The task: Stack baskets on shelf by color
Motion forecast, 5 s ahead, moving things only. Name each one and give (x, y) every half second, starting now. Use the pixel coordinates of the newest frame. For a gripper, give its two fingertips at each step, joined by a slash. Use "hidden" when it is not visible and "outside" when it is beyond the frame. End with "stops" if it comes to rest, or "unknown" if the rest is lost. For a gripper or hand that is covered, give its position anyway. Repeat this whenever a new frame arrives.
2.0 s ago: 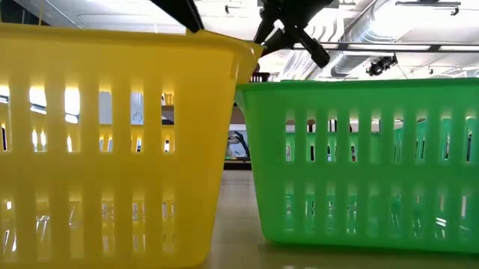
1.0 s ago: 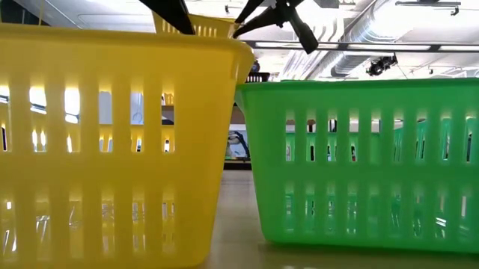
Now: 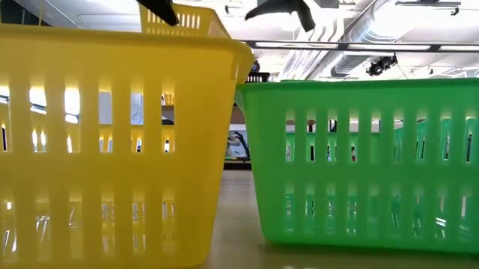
robot's left gripper: (180, 22)/(180, 22) (179, 13)/(179, 13) (186, 39)/(186, 39) (189, 58)/(189, 58) (189, 58)/(189, 58) (188, 69)/(188, 69) (188, 72)/(188, 72) (188, 72)/(187, 70) (184, 56)/(182, 52) (190, 39)/(186, 34) (190, 24)/(184, 15)
robot's right gripper: outside/(245, 17) outside outside/(261, 5) outside/(264, 7) outside/(265, 8) outside outside outside (294, 18)/(304, 33) (328, 25)/(341, 41) outside/(414, 22)

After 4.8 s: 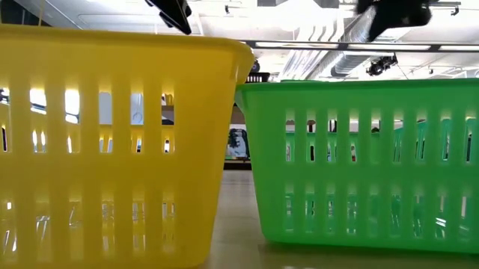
black plastic basket: hidden hidden hidden hidden hidden hidden (382, 39) (285, 33) (271, 39) (257, 45) (250, 56)
robot's left gripper: (190, 30)/(186, 22) (187, 18)/(183, 6) (182, 9)/outside (178, 2)/outside outside (178, 8)/outside (182, 33)/(184, 29) (176, 49)/(178, 47) (173, 53)/(177, 52) stops
robot's right gripper: (359, 17)/(369, 38) outside outside outside outside outside (385, 34)/(385, 34) (284, 16)/(284, 16) (263, 18)/(263, 18) (256, 39)/(256, 39) (256, 56)/(256, 56)

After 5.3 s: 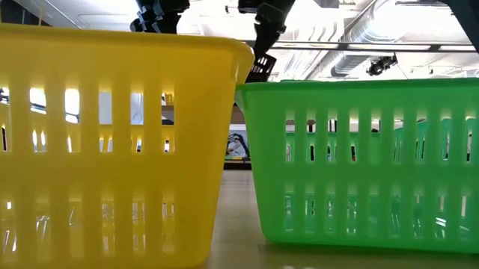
black plastic basket: (250, 67) (249, 77) (245, 86) (240, 90) stops
robot's left gripper: (172, 54)/(177, 52) (171, 54)/(177, 52) (171, 54)/(177, 52) (171, 54)/(177, 52) (174, 53)/(178, 50) (175, 40)/(174, 34) (162, 32)/(155, 25) (161, 30)/(154, 23) (161, 30)/(156, 22) (159, 27)/(154, 19) (156, 22)/(150, 13)
robot's right gripper: (256, 62)/(256, 62) (255, 72)/(255, 72) (253, 81)/(253, 81) (247, 80)/(248, 79) (255, 63)/(257, 64) (269, 52)/(272, 54) (278, 33)/(281, 37) (321, 51)/(322, 55) (381, 48)/(384, 54) (399, 59)/(412, 66) (408, 120)/(428, 127)

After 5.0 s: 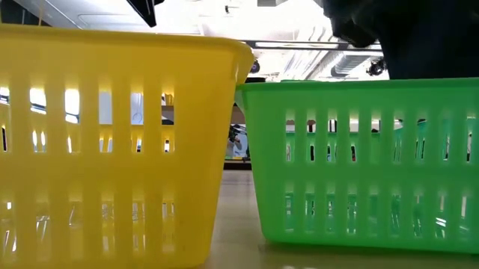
green plastic basket: (370, 163) (389, 151) (373, 85) (345, 40) (307, 32) (299, 36) (295, 43) (297, 56) (300, 68) (300, 75) (300, 81)
yellow plastic basket: (105, 148) (114, 152) (111, 152) stops
robot's left gripper: (156, 22)/(150, 13) (154, 21)/(148, 12) (155, 21)/(149, 12) (157, 40)/(152, 37) (161, 50)/(157, 49) (168, 54)/(163, 53) (168, 59)/(164, 59) (172, 61)/(169, 60) stops
robot's right gripper: (408, 120)/(428, 127) (416, 154)/(420, 155) (418, 112)/(418, 112) (348, 47)/(348, 47) (319, 45)/(319, 45) (303, 50)/(303, 50) (313, 42)/(313, 42) (310, 61)/(310, 61) (314, 73)/(314, 73) (314, 76)/(314, 76) (312, 75)/(317, 78)

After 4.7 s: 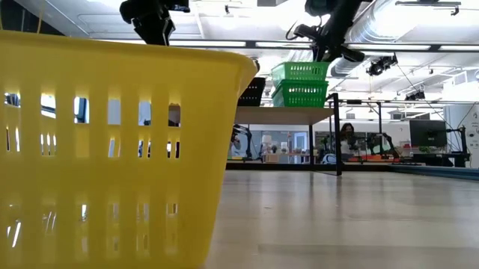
green plastic basket: (300, 76) (300, 84) (300, 90) stops
robot's left gripper: (171, 61)/(169, 60) (171, 61)/(169, 60) (171, 59)/(169, 57) (164, 43)/(160, 36) (147, 5)/outside outside outside outside outside outside outside
robot's right gripper: (313, 76)/(314, 77) (311, 75)/(318, 78) (302, 67)/(308, 71) (290, 49)/(296, 54) (288, 44)/(295, 49) (282, 33)/(288, 40) stops

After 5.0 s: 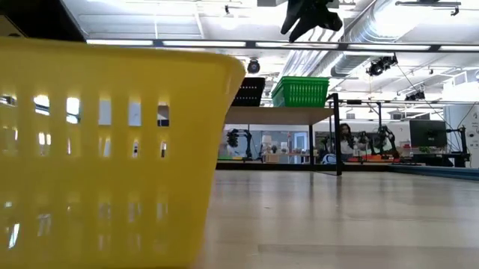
yellow plastic basket: (100, 153) (101, 118) (109, 54) (133, 49) (157, 44) (182, 40) (187, 57) (187, 67) (188, 75) (188, 84) (187, 90)
robot's left gripper: outside outside outside outside outside (168, 21)/(168, 21) (176, 39)/(176, 39) (175, 53)/(175, 53) (177, 64)/(177, 64) (177, 64)/(176, 65) (183, 40)/(182, 39)

